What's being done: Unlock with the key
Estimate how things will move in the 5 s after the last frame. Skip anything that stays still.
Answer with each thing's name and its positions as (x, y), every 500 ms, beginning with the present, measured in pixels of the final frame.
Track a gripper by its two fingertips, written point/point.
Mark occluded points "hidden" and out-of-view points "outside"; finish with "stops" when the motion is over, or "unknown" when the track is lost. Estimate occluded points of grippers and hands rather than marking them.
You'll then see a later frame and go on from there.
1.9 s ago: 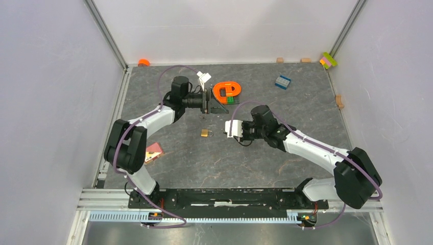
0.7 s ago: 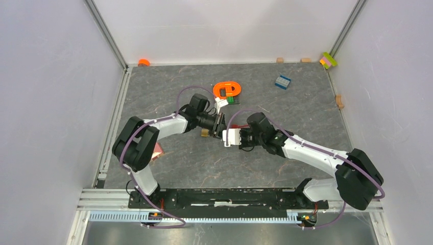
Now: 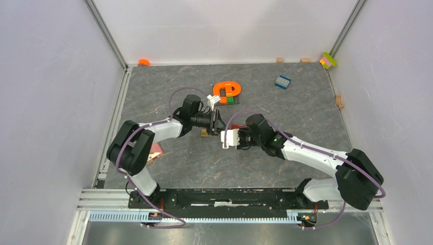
black cable lock: (239, 139) (238, 134) (237, 129) (236, 123) (231, 115) (231, 113) stops
small silver keys: hidden hidden (212, 123) (210, 121) (205, 117) (205, 115) (205, 115) stops
robot's left gripper: (230, 134)/(232, 133) (230, 127)/(231, 127) (227, 122)/(227, 122) (221, 117)/(221, 117) (214, 109)/(215, 109) (215, 111)/(217, 110) (210, 107)/(216, 107) (186, 82)/(200, 85) (174, 109)/(186, 109) (179, 118)/(188, 121) (179, 119)/(188, 122)
robot's right gripper: (235, 134)/(235, 134) (237, 127)/(237, 127) (239, 123)/(239, 123) (247, 118)/(247, 118) (247, 104)/(248, 103) (249, 107)/(257, 103) (259, 98)/(270, 93) (270, 97)/(287, 87) (279, 120)/(295, 108) (282, 134)/(289, 125) (283, 134)/(286, 128)

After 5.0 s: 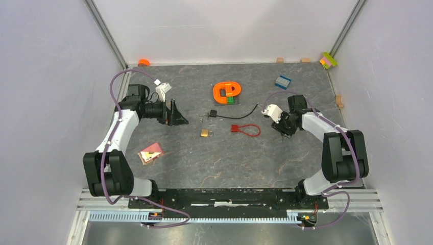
small silver keys: (283, 136) (283, 136) (283, 136) (279, 135) (270, 130) (260, 124) (240, 118) (236, 118) (237, 118) (238, 120) (239, 122)
robot's left gripper: (179, 119)/(188, 122) (179, 119)/(188, 122) (179, 119)/(188, 122) (179, 119)/(188, 122) (179, 118)/(188, 121) (201, 117)/(207, 122) (226, 114)/(231, 115) (236, 111)/(239, 111) (239, 112)/(240, 112) (242, 112)/(242, 112) (239, 120)/(239, 120)
robot's right gripper: (283, 134)/(286, 128) (283, 134)/(286, 128) (282, 134)/(285, 128) (282, 138)/(284, 133) (283, 135)/(283, 135) (264, 124)/(264, 124) (240, 115)/(240, 115) (237, 117)/(237, 117) (238, 116)/(238, 116) (237, 124)/(242, 114) (239, 125)/(242, 115)

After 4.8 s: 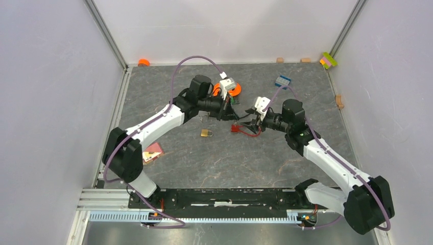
small silver keys: (239, 122) (238, 123) (239, 123) (238, 123) (240, 125) (239, 127) (238, 128) (238, 130) (238, 131) stops
robot's left gripper: (240, 118)/(240, 118) (238, 121)/(238, 121) (241, 120)/(241, 120) (240, 120)/(240, 120) (239, 121)/(239, 125) (236, 123)/(237, 136) (239, 125)/(238, 136) (240, 126)/(240, 134) (240, 128)/(240, 131) (239, 133)/(239, 133) (235, 133)/(235, 133)
robot's right gripper: (241, 122)/(245, 111) (236, 134)/(238, 123) (235, 126)/(236, 121) (236, 123)/(237, 120) (241, 124)/(241, 123) (240, 127)/(240, 125) (239, 127)/(239, 125) (238, 128)/(238, 126) stops

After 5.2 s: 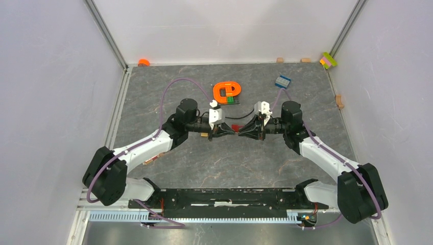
small silver keys: (237, 135) (237, 135) (237, 135) (236, 135) (236, 135) (236, 136) (237, 136) (241, 136) (248, 133) (252, 131) (258, 129)
robot's left gripper: (235, 133)/(235, 133) (235, 133)/(235, 133) (235, 132)/(235, 132) (236, 132)/(236, 132) (235, 134)/(235, 134) (235, 134)/(235, 134) (235, 134)/(235, 134) (234, 129)/(234, 144) (214, 119)/(220, 134) (211, 104)/(218, 118) (232, 120)/(234, 133)
robot's right gripper: (238, 133)/(238, 131) (238, 135)/(239, 128) (238, 131)/(238, 126) (238, 132)/(238, 131) (238, 133)/(238, 132) (238, 133)/(238, 133) (239, 133)/(239, 133) (241, 133)/(241, 133) (249, 131)/(249, 131) (251, 130)/(251, 130) (259, 126)/(259, 126)

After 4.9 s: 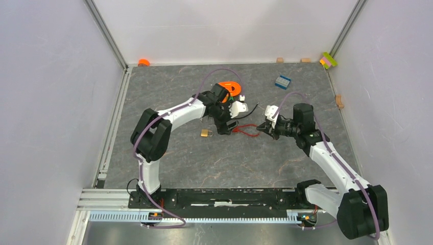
red cable lock: (246, 130) (245, 131) (243, 134) (241, 137) (239, 139) (232, 143) (219, 151) (220, 149) (220, 149) (218, 145) (216, 137)
small silver keys: (256, 129) (262, 128) (263, 129) (267, 127) (269, 127) (269, 127) (269, 127) (269, 127) (269, 127) (265, 129) (253, 134)
robot's left gripper: (226, 119)/(229, 133) (236, 124)/(238, 134) (232, 147)/(235, 156) (238, 136)/(235, 151) (241, 137)/(235, 150) (237, 144)/(230, 154) (226, 150)/(221, 163) (235, 140)/(231, 155) (234, 145)/(231, 157) (233, 149)/(232, 155) (233, 133)/(232, 140)
robot's right gripper: (257, 127)/(257, 127) (263, 127)/(263, 127) (264, 127)/(264, 127) (267, 125)/(267, 125) (270, 125)/(270, 125) (271, 125)/(271, 125) (270, 125)/(270, 125) (270, 126)/(270, 126) (271, 126)/(271, 126) (270, 126)/(270, 126) (261, 129)/(261, 129)

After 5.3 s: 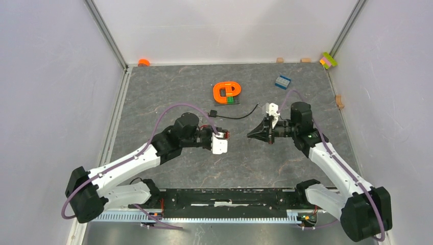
red cable lock: (214, 133) hidden hidden (198, 115) (200, 119) (202, 123) hidden hidden hidden hidden (206, 152)
small silver keys: (247, 137) (241, 131) (238, 128) (231, 133) (226, 131) (226, 135) (229, 136) (235, 136) (240, 135) (243, 136) (243, 139)
robot's left gripper: (227, 132)/(227, 139) (213, 105)/(215, 113) (203, 111)/(205, 119) (211, 111)/(213, 118) (215, 122)/(216, 127) (215, 126)/(217, 130) (215, 136)/(217, 140) (216, 138)/(218, 142) (215, 128)/(215, 136) (199, 148)/(199, 155) (211, 151)/(211, 156)
robot's right gripper: (247, 134)/(247, 134) (241, 129)/(241, 129) (239, 123)/(239, 123) (231, 130)/(231, 130) (227, 128)/(227, 128) (225, 131)/(225, 131) (230, 139)/(230, 139) (232, 144)/(232, 144) (237, 136)/(237, 136) (248, 131)/(248, 131) (251, 132)/(251, 132)

